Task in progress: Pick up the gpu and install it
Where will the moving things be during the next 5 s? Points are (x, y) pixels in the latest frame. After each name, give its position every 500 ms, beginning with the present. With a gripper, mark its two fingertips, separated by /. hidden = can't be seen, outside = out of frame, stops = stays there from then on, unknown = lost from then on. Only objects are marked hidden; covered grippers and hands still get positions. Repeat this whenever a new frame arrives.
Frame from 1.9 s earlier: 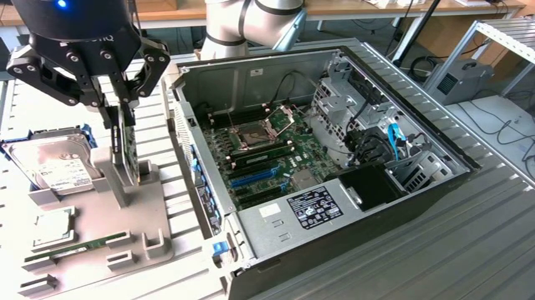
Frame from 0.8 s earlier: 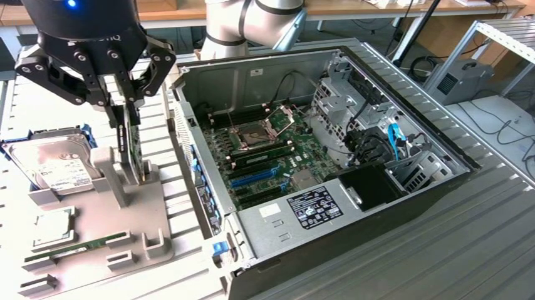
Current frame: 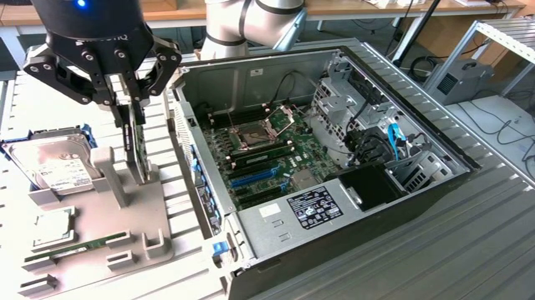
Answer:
graphics card: (133, 137) (135, 137) (138, 136) (140, 136) (142, 135) (144, 135) (147, 134) (149, 134) (151, 133) (155, 133) (157, 132)
gripper: (140, 121)/(125, 123) (142, 120)/(128, 123) (145, 120)/(130, 122) (147, 120)/(132, 122) (148, 120)/(134, 122) (151, 119)/(136, 122) (153, 119)/(139, 121) (155, 119)/(141, 121) (157, 119)/(143, 121) (160, 118)/(146, 120) (163, 118)/(149, 120)

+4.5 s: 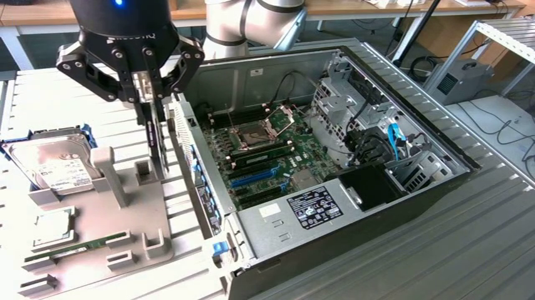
graphics card: (155, 133) (157, 132) (160, 132) (162, 131) (164, 131) (166, 131) (168, 130) (172, 130) (178, 129) (192, 128) (204, 128)
gripper: (160, 118)/(146, 120) (163, 118)/(149, 120) (165, 118)/(151, 120) (167, 117)/(154, 119) (170, 117)/(156, 119) (172, 117)/(159, 119) (174, 116)/(161, 119) (177, 116)/(163, 118) (179, 116)/(166, 118) (190, 115)/(177, 117) (208, 113)/(196, 115)

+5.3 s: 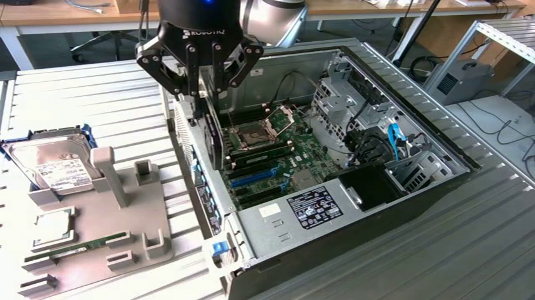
graphics card: (211, 127) (216, 127) (220, 127) (221, 127) (223, 127) (225, 127) (226, 127) (227, 127) (228, 127) stops
gripper: (214, 112)/(202, 114) (219, 112)/(207, 114) (221, 112)/(209, 114) (222, 111)/(210, 113) (224, 111)/(212, 113) (225, 111)/(213, 113) (227, 111)/(215, 113) (228, 111)/(216, 113) stops

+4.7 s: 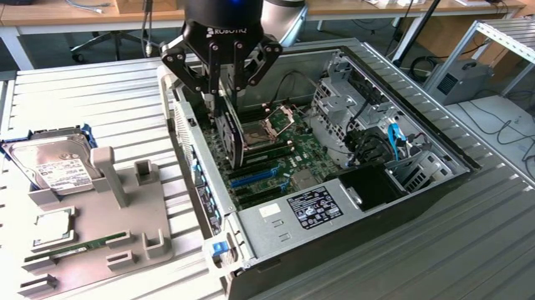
graphics card: (231, 126) (232, 126) (233, 126) (234, 126) (235, 126) (236, 125) (237, 125) (239, 125) (240, 125) stops
gripper: (231, 111)/(219, 113) (232, 111)/(220, 113) (233, 111)/(221, 113) (234, 111)/(222, 113) (235, 111)/(223, 112) (236, 111)/(224, 112) (238, 110)/(226, 112) (239, 110)/(227, 112) stops

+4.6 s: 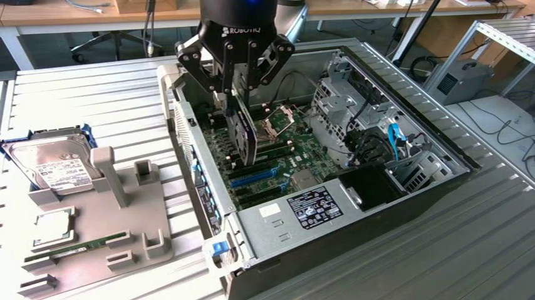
graphics card: (242, 124) (244, 124) (246, 124) (248, 123) (250, 123) (253, 123) (256, 122) (259, 122) (262, 122) (266, 121) (269, 121)
gripper: (242, 110)/(231, 112) (243, 110)/(232, 112) (245, 110)/(234, 112) (247, 110)/(236, 112) (250, 109)/(238, 111) (252, 109)/(241, 111) (255, 109)/(244, 110) (259, 108)/(248, 110) (262, 107)/(251, 108) (264, 106)/(253, 108) (268, 105)/(257, 107)

